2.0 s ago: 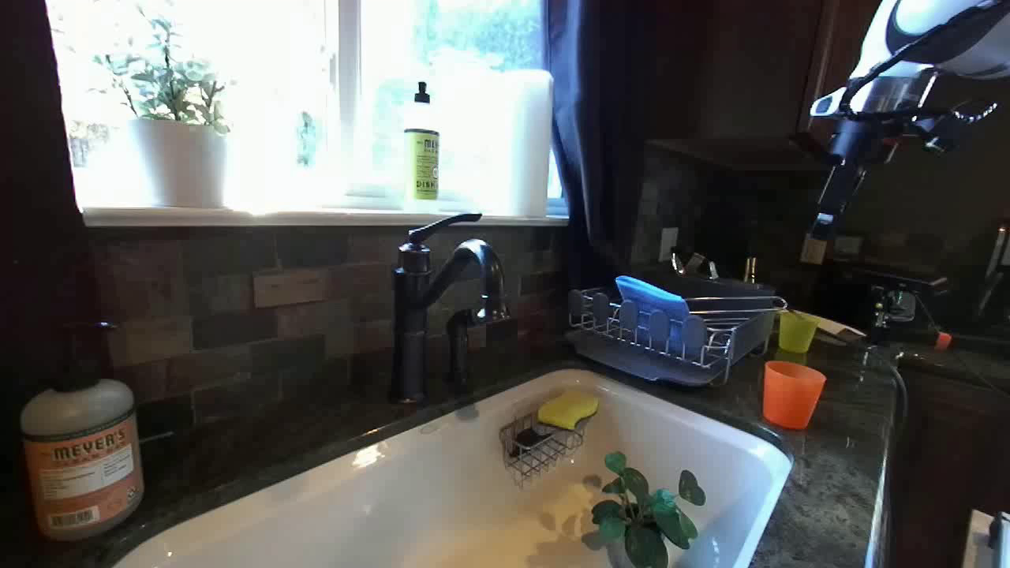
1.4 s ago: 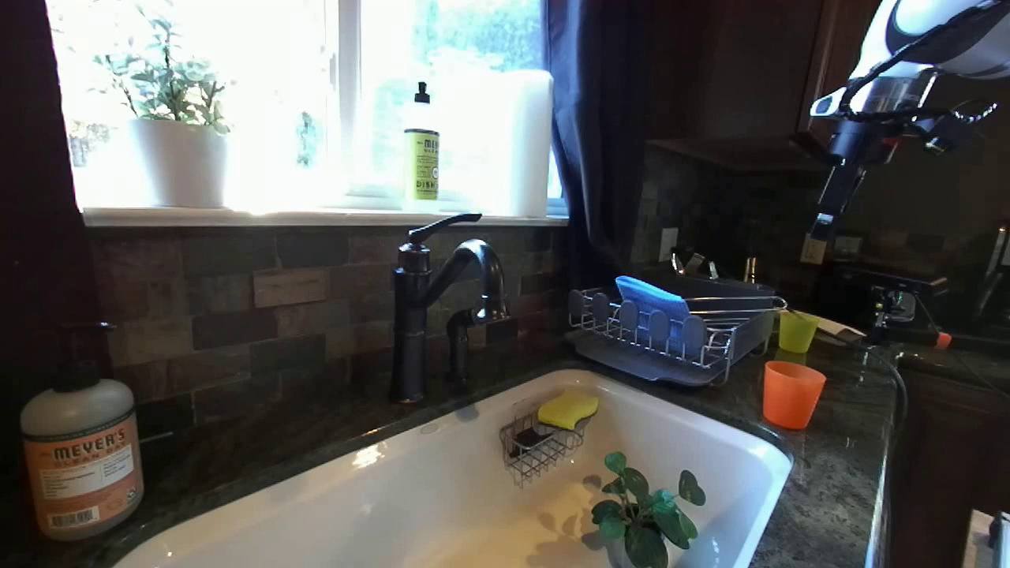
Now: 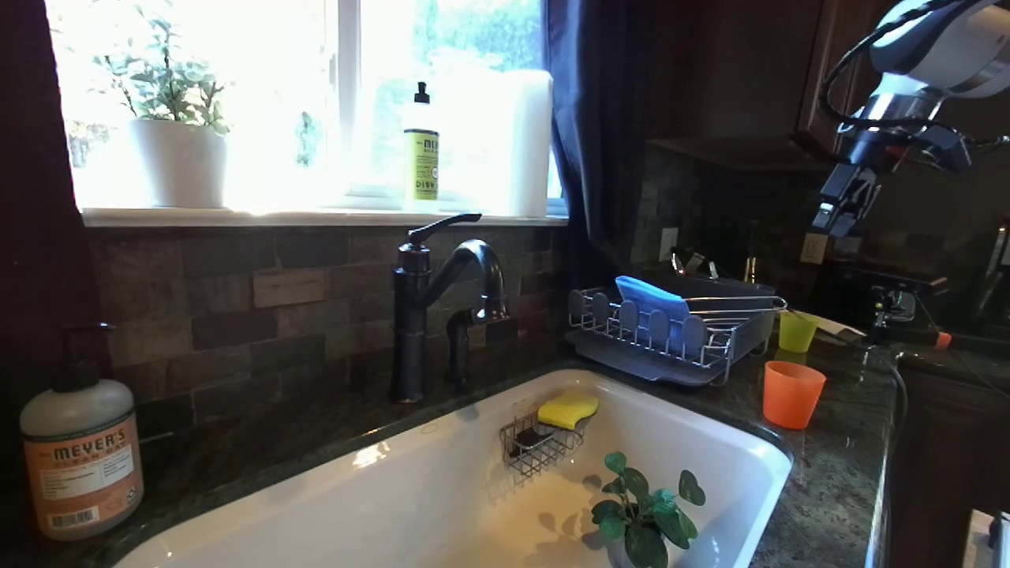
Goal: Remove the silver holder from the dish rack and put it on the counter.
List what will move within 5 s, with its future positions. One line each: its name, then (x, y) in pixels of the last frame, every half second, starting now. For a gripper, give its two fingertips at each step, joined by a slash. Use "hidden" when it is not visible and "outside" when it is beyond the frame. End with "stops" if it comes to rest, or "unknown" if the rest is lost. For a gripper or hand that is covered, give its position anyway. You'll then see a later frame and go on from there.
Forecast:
black robot gripper: (838, 237)/(817, 230) (865, 247)/(852, 236) (863, 248)/(852, 237) (848, 255)/(843, 247) (830, 258)/(825, 251) (811, 260)/(806, 254) (792, 262)/(786, 257) (762, 265)/(757, 260) (759, 263)/(756, 259) (762, 271)/(762, 265) (772, 281)/(771, 273)

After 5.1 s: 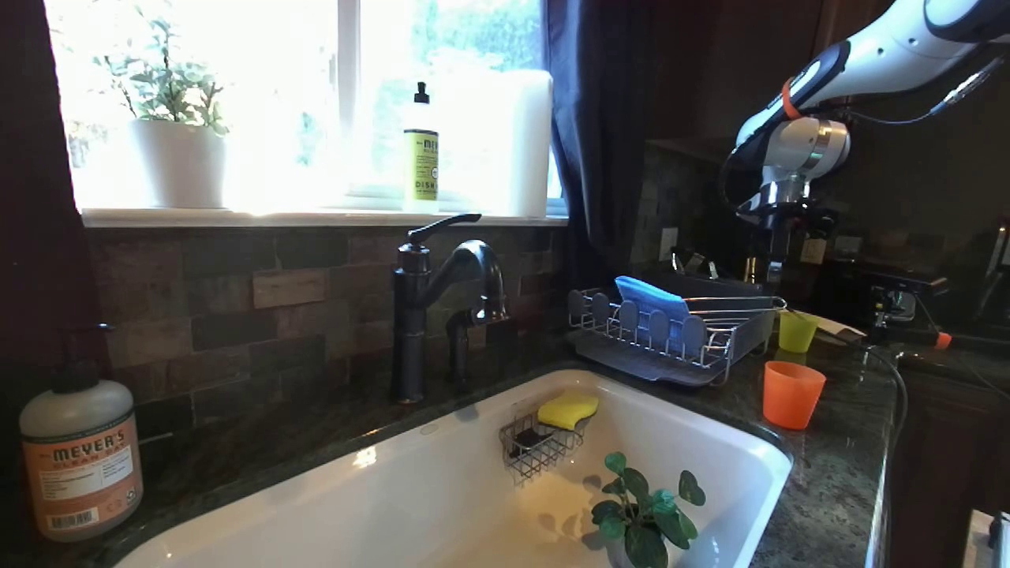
silver wire paper towel holder: (707, 314) (707, 314) (707, 314) (707, 314) (708, 313) (702, 305) (685, 281) (660, 250) (669, 225) (730, 229) (790, 233)
black robot gripper: (773, 282)/(772, 275) (772, 287)/(771, 279) (771, 291)/(769, 284) (769, 296)/(768, 288) (766, 299)/(764, 293) (757, 287)/(755, 282) (735, 246)/(733, 242) (703, 203)/(701, 198) (711, 173)/(710, 168) (756, 166)/(754, 162) (801, 160)/(797, 156)

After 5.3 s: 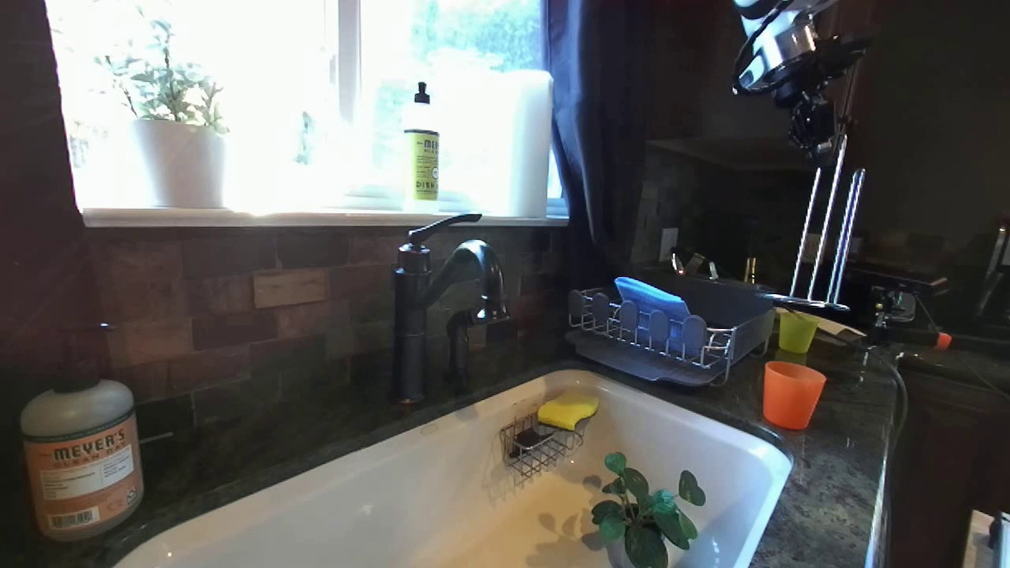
silver wire paper towel holder: (822, 235) (843, 239) (864, 242) (875, 250) (862, 268) (847, 282) (840, 298) (848, 311) (867, 318) (874, 322) (874, 328)
black robot gripper: (825, 156)/(821, 153) (841, 160)/(837, 157) (857, 163)/(853, 160) (868, 173)/(864, 170) (865, 196)/(860, 192) (860, 214)/(855, 211) (857, 230)/(853, 227) (863, 241)/(858, 238) (870, 247)/(865, 244) (873, 251)/(868, 248) (874, 258)/(868, 254)

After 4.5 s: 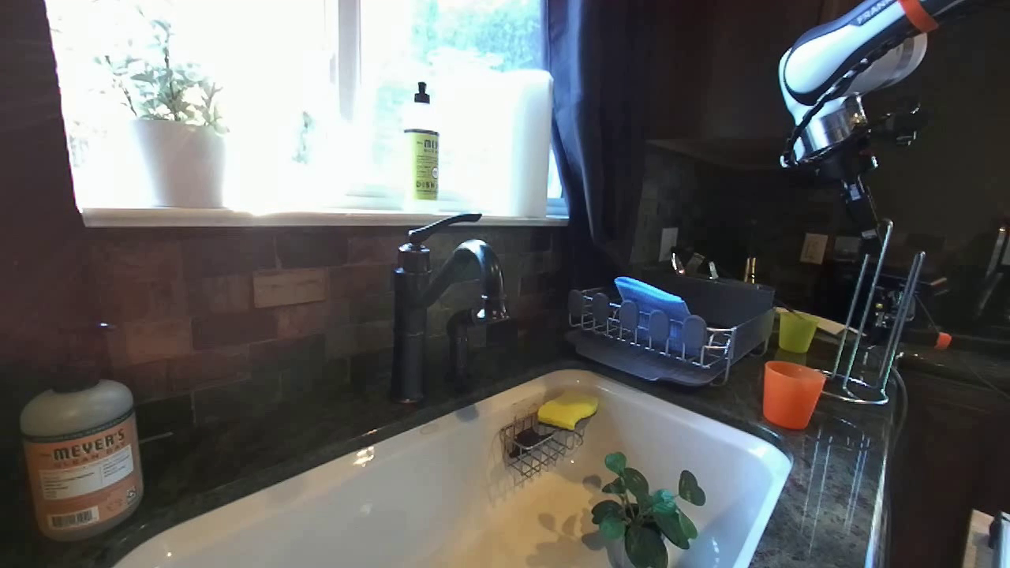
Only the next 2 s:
silver wire paper towel holder: (874, 322) (875, 328) (860, 330) (843, 336) (841, 341)
black robot gripper: (873, 251)/(868, 248) (875, 257)/(869, 254) (865, 260)/(857, 257) (865, 257)/(844, 255) (862, 246)/(840, 243)

